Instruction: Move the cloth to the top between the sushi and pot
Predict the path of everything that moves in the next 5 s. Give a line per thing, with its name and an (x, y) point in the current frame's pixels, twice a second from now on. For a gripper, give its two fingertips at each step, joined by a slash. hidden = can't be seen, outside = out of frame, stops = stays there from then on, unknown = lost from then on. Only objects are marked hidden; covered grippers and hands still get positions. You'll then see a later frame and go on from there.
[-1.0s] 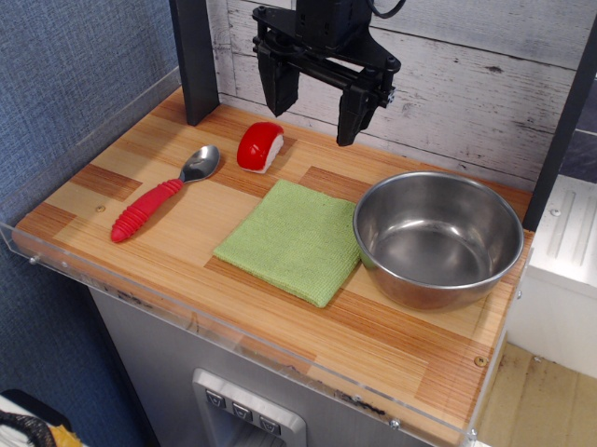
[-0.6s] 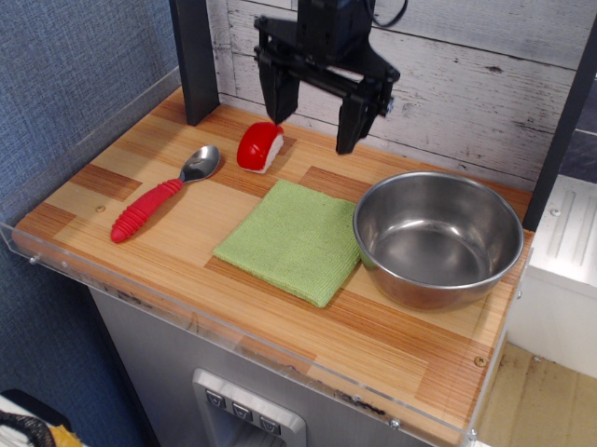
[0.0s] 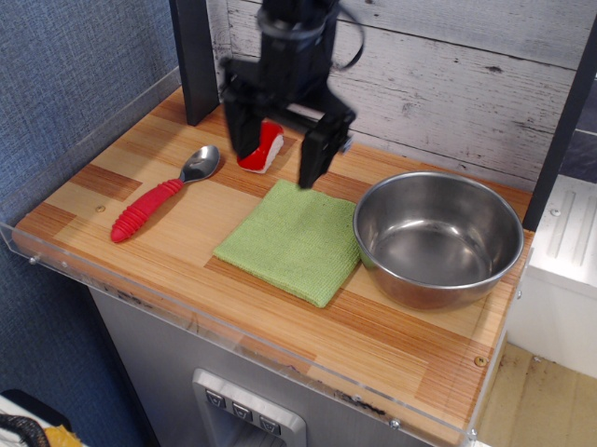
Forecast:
green folded cloth: (298, 239) (298, 239) (298, 239) (298, 239) (298, 239) (298, 239) (298, 239) (298, 239) (298, 239) (309, 221) (329, 200)
black robot gripper: (243, 156)/(306, 187) (239, 201)/(297, 237) (231, 227)/(285, 262) (235, 229)/(291, 260) (240, 231)/(297, 259) (244, 232)/(302, 257) (246, 241)/(302, 266) (247, 249)/(301, 275) (247, 249)/(301, 275) (259, 232)/(311, 256) (278, 210)/(330, 233)

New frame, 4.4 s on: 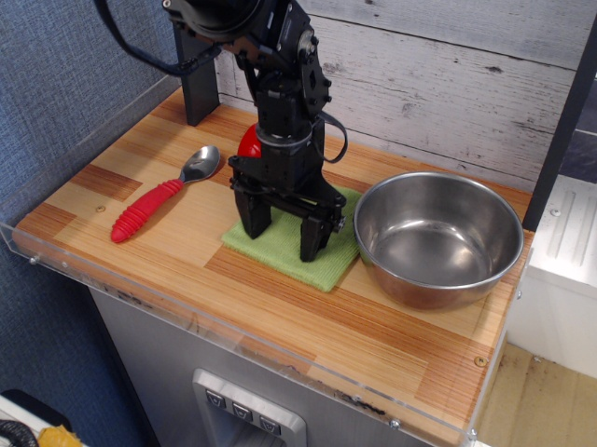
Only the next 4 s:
green folded cloth: (305, 225) (325, 204) (345, 183) (353, 175) stops
black robot gripper: (255, 237)/(308, 261) (274, 214)/(326, 237) (294, 192)/(344, 214) (303, 183)/(352, 204) (311, 154)/(363, 174) (320, 119)/(375, 138) (326, 88)/(384, 104) (302, 73)/(364, 90) (250, 88)/(313, 111)

